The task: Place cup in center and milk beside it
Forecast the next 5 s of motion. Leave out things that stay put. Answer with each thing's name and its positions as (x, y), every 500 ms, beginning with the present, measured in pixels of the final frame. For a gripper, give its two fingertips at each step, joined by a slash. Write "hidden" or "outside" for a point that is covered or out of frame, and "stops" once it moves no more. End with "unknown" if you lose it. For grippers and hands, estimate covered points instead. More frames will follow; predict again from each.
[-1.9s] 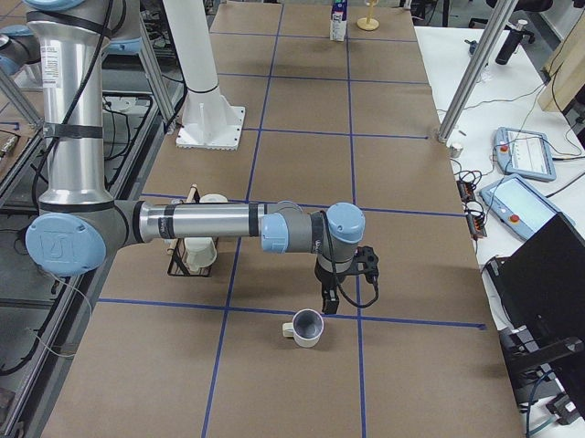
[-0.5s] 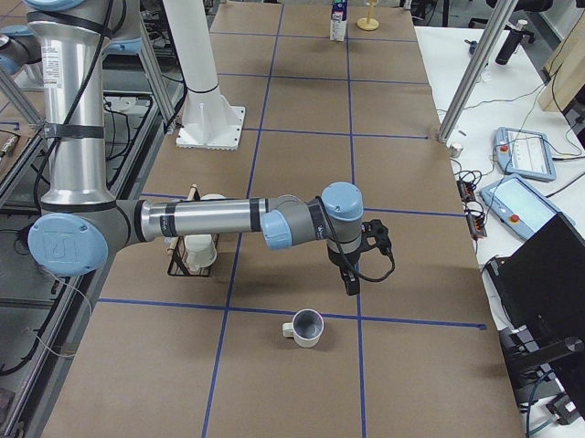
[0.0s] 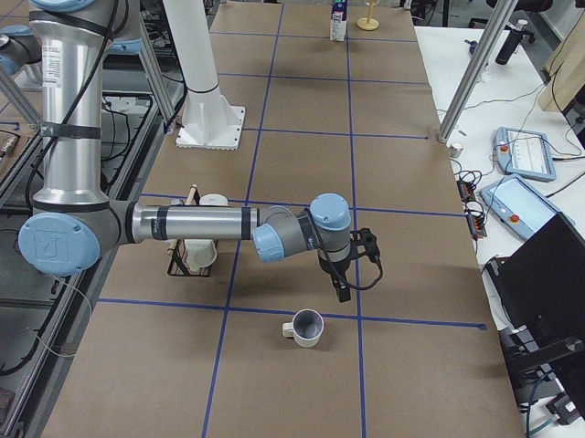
white mug with dark interior: (306, 328) (311, 324) (316, 320) (330, 299) (357, 235) (348, 178) (336, 135) (319, 124) (315, 122) stops
robot's right gripper: (334, 270)/(343, 298) (311, 289)/(318, 316) (308, 308)/(311, 318) (327, 286)/(327, 288) (363, 214)/(363, 215) (364, 153)/(364, 154) (338, 122)/(338, 122) (321, 115)/(321, 115) (317, 110)/(316, 111) (321, 107)/(318, 112) (350, 90)/(346, 103)

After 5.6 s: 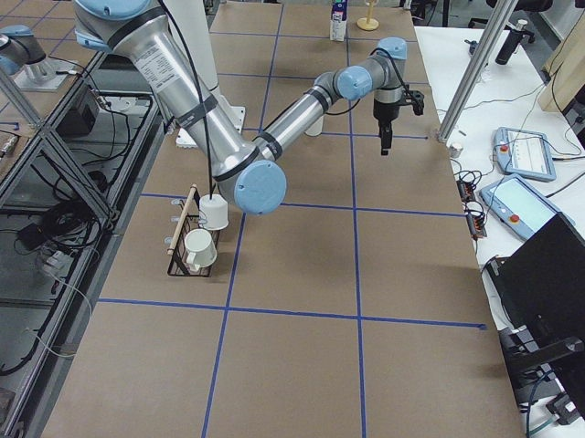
blue and white milk carton: (338, 21) (338, 21) (338, 21) (338, 21) (338, 21) (338, 21) (338, 21) (338, 21) (340, 22) (342, 23) (340, 39)
robot's left gripper: outside outside outside outside outside/(341, 1) (344, 2)/(339, 9) (341, 7)/(337, 12) (339, 8)/(336, 12) (342, 6)/(339, 10) (345, 0)/(343, 4) (344, 21)/(343, 24)
robot's right gripper: (381, 139)/(384, 156) (374, 207)/(381, 231) (320, 283)/(324, 313) (304, 295)/(307, 327) stops

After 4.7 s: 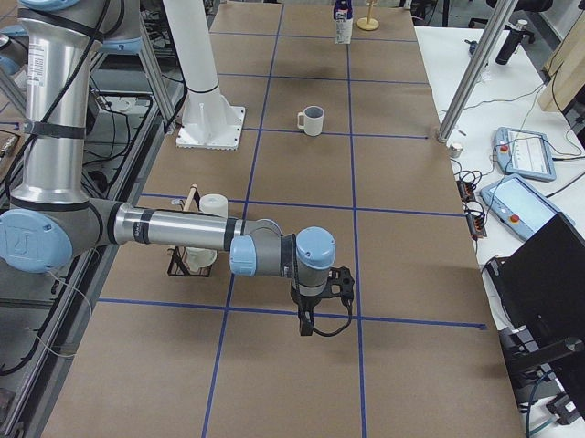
blue and white milk carton: (343, 24) (337, 54) (328, 78) (315, 94) (311, 99) stops
robot's left gripper: (344, 7)/(343, 11) (343, 37)/(342, 40) (328, 67)/(328, 71) (314, 83)/(314, 89) (314, 87)/(314, 92) (315, 86)/(314, 94) (318, 65)/(316, 77) (334, 32)/(328, 43) (342, 4)/(337, 12) outside outside

